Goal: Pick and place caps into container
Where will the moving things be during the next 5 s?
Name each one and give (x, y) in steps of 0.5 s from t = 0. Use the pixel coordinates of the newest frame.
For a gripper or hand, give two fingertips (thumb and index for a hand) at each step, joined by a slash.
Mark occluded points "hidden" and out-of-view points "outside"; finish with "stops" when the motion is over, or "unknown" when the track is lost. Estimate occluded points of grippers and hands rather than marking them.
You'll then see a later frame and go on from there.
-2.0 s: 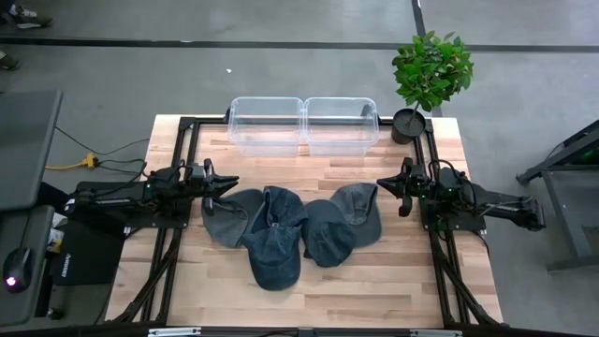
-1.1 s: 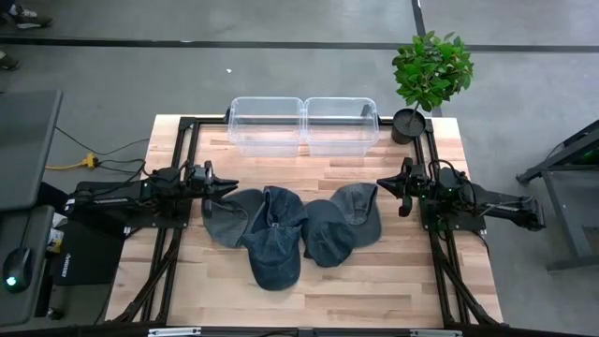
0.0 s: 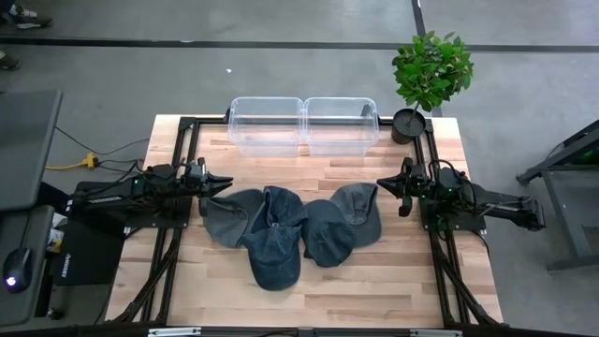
robot's left gripper: (232, 183)/(232, 184) (228, 171)/(231, 179) (237, 172)/(241, 182) (222, 177)/(223, 191) (220, 183)/(215, 201) (217, 188)/(208, 204) (219, 193)/(210, 209) (229, 193)/(222, 209) (230, 193)/(224, 208) (233, 195)/(228, 207) (235, 196)/(231, 207)

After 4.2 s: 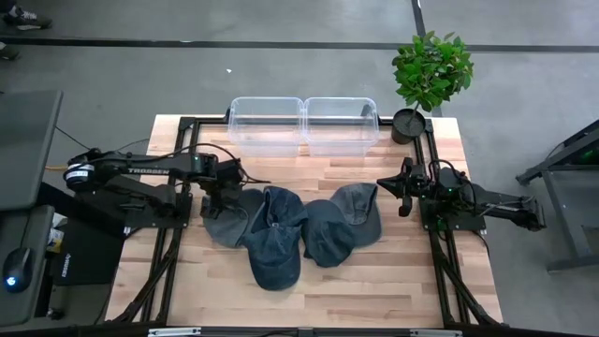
gray baseball cap: (233, 217) (233, 217) (232, 217) (232, 215) (233, 209) (235, 200) (238, 192) (240, 183) (245, 169) (252, 146) (258, 124)
robot's left gripper: (232, 194)/(227, 207) (234, 195)/(230, 208) (235, 198)/(233, 204) (234, 202)/(234, 202) (233, 196)/(233, 196) (235, 186)/(235, 186) (238, 180)/(238, 180) (237, 170)/(237, 170) (244, 158)/(244, 158) (251, 133)/(251, 133) (258, 107)/(258, 107)

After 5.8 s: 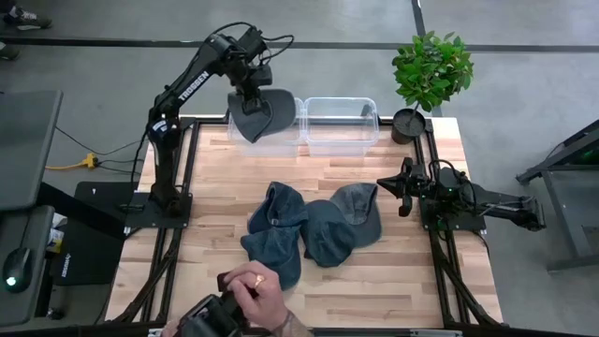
gray baseball cap: (261, 113) (261, 119) (259, 117) (261, 118) (264, 121) (268, 124) stops
black teleoperation controller: (214, 315) (231, 308) (233, 306) (237, 311) (242, 317) (247, 324) hidden hidden hidden hidden hidden
hand on the left: (190, 334)/(182, 321) (214, 327)/(204, 308) (217, 325)/(207, 304) (223, 326)/(214, 307) (232, 330)/(223, 311) (240, 333)/(233, 315) outside outside outside outside outside
hand on the right: (234, 284)/(228, 286) (255, 272)/(248, 277) (258, 271)/(250, 277) (261, 285)/(253, 289) (264, 302)/(256, 306) (267, 320)/(260, 323) outside outside outside outside outside
robot's left gripper: (259, 101)/(259, 101) (261, 109)/(261, 109) (261, 105)/(262, 109) (259, 91)/(262, 106) (267, 87)/(270, 103) (277, 94)/(283, 109) (268, 118)/(276, 133) (252, 148)/(259, 165) (250, 171)/(257, 186) (259, 169)/(267, 183) (265, 162)/(275, 173)

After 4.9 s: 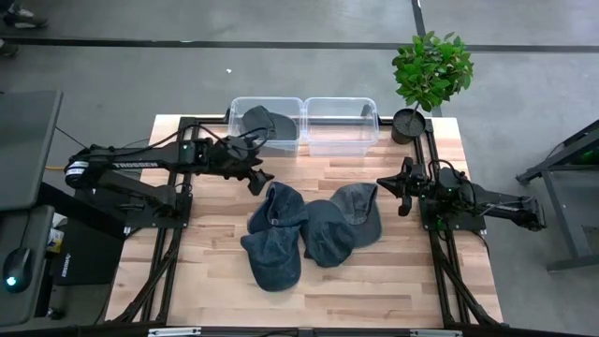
robot's left gripper: (264, 163)/(274, 175) (271, 160)/(281, 170) (269, 161)/(278, 174) (265, 163)/(272, 178) (260, 157)/(267, 173) (258, 156)/(265, 173) (256, 159)/(262, 176) stops
robot's right gripper: (377, 181)/(377, 181) (377, 177)/(377, 177) (375, 181)/(375, 180) (369, 173)/(373, 169) (386, 169)/(397, 166) (381, 194)/(393, 193) (374, 203)/(385, 203) (365, 199)/(381, 199) (361, 208)/(378, 208) (365, 211)/(380, 212) (369, 215)/(378, 215)

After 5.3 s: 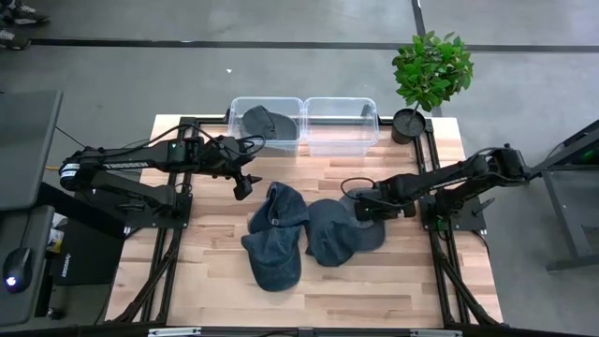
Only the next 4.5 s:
gray baseball cap: (361, 219) (364, 213) (369, 197) (358, 183) (347, 170) (336, 166) (329, 167) (326, 169) stops
dark blue baseball cap: (330, 232) (333, 232) (341, 225) (337, 219) (333, 211) (318, 224) (310, 236) stops
robot's left gripper: (256, 161)/(262, 178) (256, 161)/(262, 178) (257, 163)/(262, 180) (257, 165)/(262, 181) (261, 164)/(266, 180) (265, 161)/(271, 177) (270, 148)/(278, 163) stops
robot's right gripper: (377, 216)/(380, 216) (376, 209)/(377, 209) (380, 192)/(381, 191) (373, 175)/(374, 174) (363, 163)/(363, 162) (346, 165)/(347, 164) (343, 159)/(344, 158) (341, 159)/(341, 158) stops

